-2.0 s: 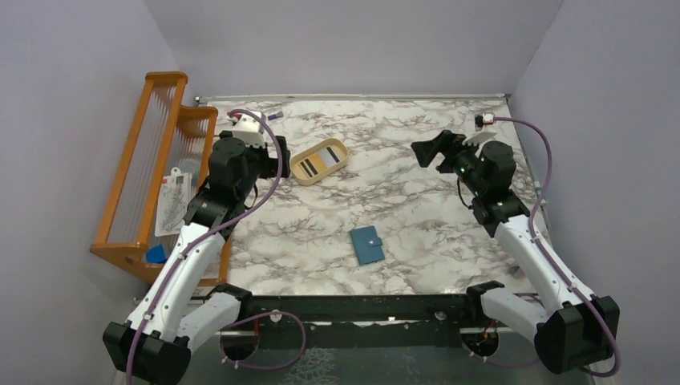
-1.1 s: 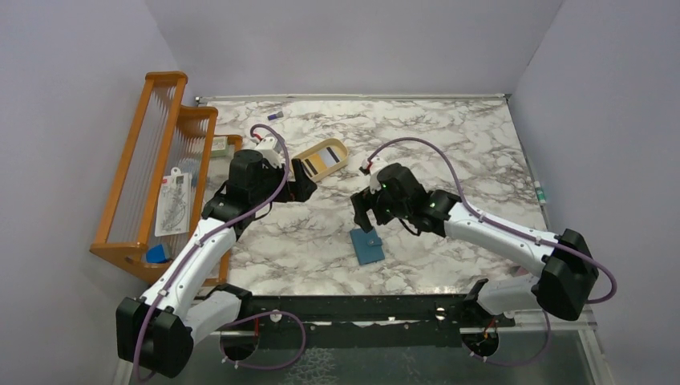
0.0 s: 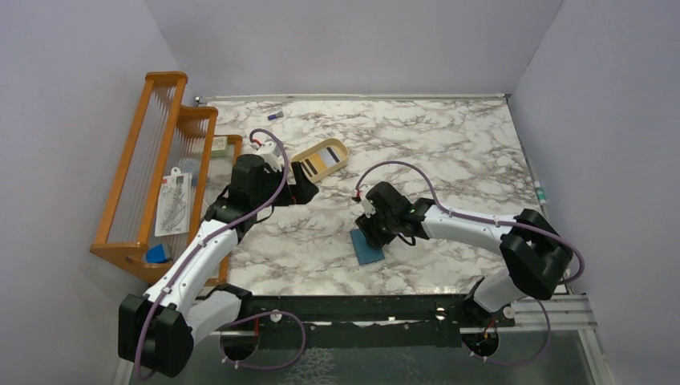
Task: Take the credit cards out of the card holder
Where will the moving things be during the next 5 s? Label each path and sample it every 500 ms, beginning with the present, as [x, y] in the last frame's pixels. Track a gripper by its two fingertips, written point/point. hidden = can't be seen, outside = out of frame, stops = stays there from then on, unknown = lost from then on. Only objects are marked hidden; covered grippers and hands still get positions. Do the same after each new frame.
blue card holder: [367, 245] [367, 245] [361, 240] [353, 231] [355, 220] [359, 217] [361, 214] [356, 213] [342, 216] stops
robot's left gripper: [293, 189]/[318, 188] [293, 194]/[318, 192] [305, 207]/[327, 205] [331, 222]/[351, 222] [347, 221]/[347, 221] [351, 218]/[351, 218] [353, 214]/[353, 214] [345, 211]/[345, 211] [329, 216]/[329, 216] stops
robot's right gripper: [369, 244]/[380, 234] [369, 243]/[377, 236] [371, 239]/[371, 238] [360, 229]/[360, 229] [360, 221]/[360, 221] [367, 218]/[367, 217] [371, 212]/[372, 212] [377, 211]/[379, 209] [369, 208]/[381, 200] [355, 213]/[371, 209] [351, 214]/[366, 211]

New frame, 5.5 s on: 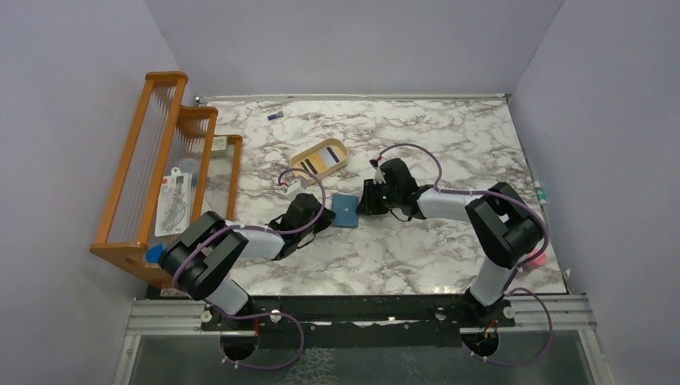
blue card holder: [344, 211] [345, 211] [351, 207] [355, 200] [360, 195] [362, 196] [363, 198] stops
robot's left gripper: [334, 213]/[334, 213] [332, 214]/[340, 210] [333, 213]/[350, 207] [339, 213]/[358, 209] [350, 213]/[367, 209] [346, 208]/[363, 206] [340, 208]/[357, 205] [341, 205]/[358, 202] [338, 201]/[343, 200] [337, 201]/[337, 201] [341, 205]/[345, 204]
robot's right gripper: [357, 210]/[363, 210] [361, 210]/[361, 210] [367, 202]/[367, 202] [368, 195]/[369, 195] [368, 190]/[369, 190] [374, 192]/[375, 192] [375, 194]/[376, 194] [375, 194]/[375, 194] [375, 194]/[375, 194] [379, 202]/[380, 201] [383, 201]/[385, 201]

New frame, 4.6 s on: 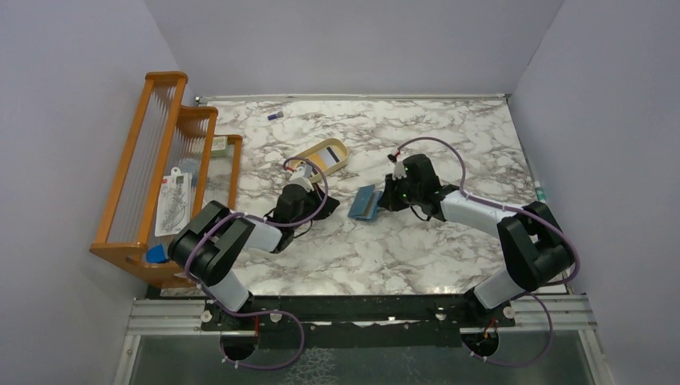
robot's left gripper: [339, 201]/[339, 201] [341, 205]/[349, 204] [343, 203]/[354, 202] [348, 207]/[358, 205] [346, 206]/[356, 204] [347, 201]/[358, 200] [352, 194]/[362, 194] stops
robot's right gripper: [381, 202]/[381, 202] [383, 199]/[384, 199] [380, 181]/[381, 181] [379, 178]/[379, 178] [397, 207]/[397, 207] [400, 211]/[426, 215] [392, 200]/[417, 203] [390, 197]/[414, 200] [389, 196]/[412, 199] [388, 198]/[410, 200] [379, 182]/[403, 185]

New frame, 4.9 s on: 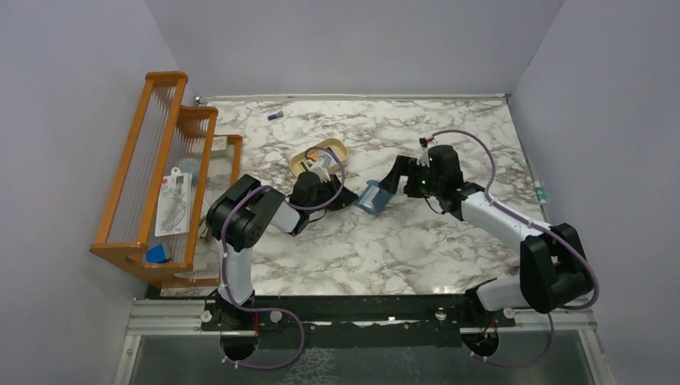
blue card holder: [374, 198] [375, 198] [376, 199] [378, 207] [379, 209] stops
robot's left gripper: [356, 195]/[357, 195] [373, 186]/[374, 186] [388, 191]/[390, 191] [399, 202]/[401, 203] [398, 208]/[400, 208] [396, 209]/[398, 209] [362, 179]/[368, 178] [347, 190]/[357, 189] [357, 196]/[364, 194] [359, 199]/[359, 199] [358, 198]/[358, 198]
robot's right gripper: [380, 184]/[404, 187] [378, 191]/[403, 195] [382, 203]/[404, 207] [385, 203]/[405, 209] [389, 211]/[396, 214] [390, 218]/[392, 220] [393, 225]/[394, 225] [400, 217]/[401, 217] [396, 216]/[397, 216] stops

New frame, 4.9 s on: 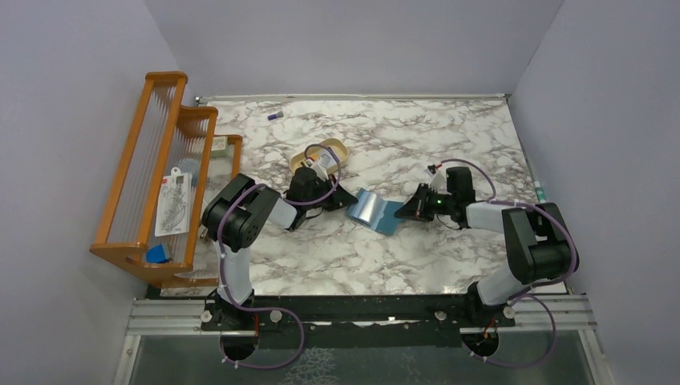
robot's right gripper: [396, 214]/[396, 214] [397, 192]/[412, 195] [393, 192]/[408, 195] [383, 195]/[397, 198] [367, 198]/[380, 199] [364, 197]/[377, 198] [364, 201]/[379, 203] [366, 201]/[381, 204] [376, 197]/[392, 201] [378, 199]/[394, 202] [365, 199]/[376, 199]

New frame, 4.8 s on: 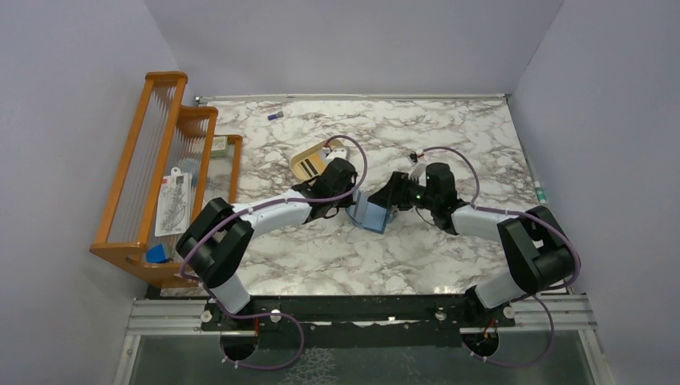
robot's right gripper: [370, 198]/[382, 198] [366, 203]/[376, 205] [369, 206]/[382, 209] [366, 201]/[379, 204] [364, 202]/[376, 206] [361, 201]/[370, 207] [362, 199]/[370, 208] [359, 197]/[364, 204] [354, 201]/[360, 208] [354, 204]/[360, 211] [362, 208]/[367, 215]

